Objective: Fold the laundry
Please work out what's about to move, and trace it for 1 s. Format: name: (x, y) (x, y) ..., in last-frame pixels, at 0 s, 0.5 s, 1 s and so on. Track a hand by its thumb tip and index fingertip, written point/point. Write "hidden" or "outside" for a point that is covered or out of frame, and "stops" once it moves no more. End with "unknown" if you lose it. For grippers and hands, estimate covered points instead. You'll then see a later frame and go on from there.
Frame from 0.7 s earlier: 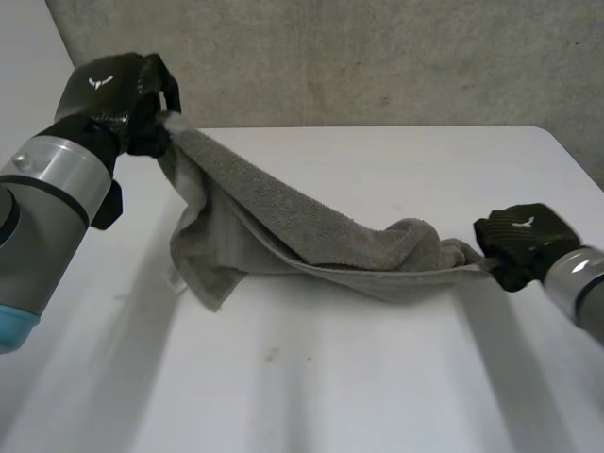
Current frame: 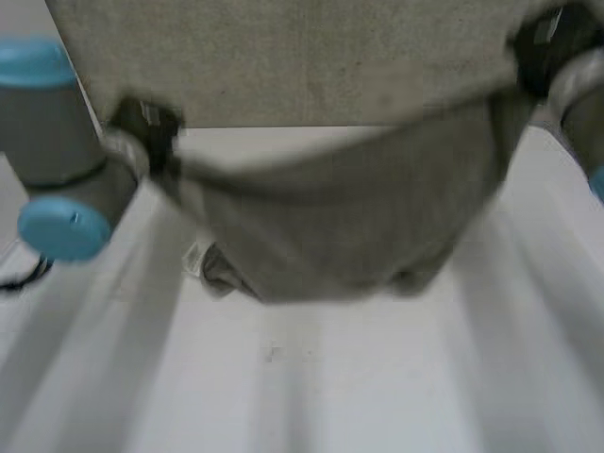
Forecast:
gray towel: (344, 210) (314, 131) (321, 257)
left robot hand: (172, 172)/(177, 160) (182, 190)/(186, 169) (153, 293)/(162, 274)
right robot hand: (530, 93)/(519, 78) (436, 219)/(425, 203) (506, 270)/(494, 257)

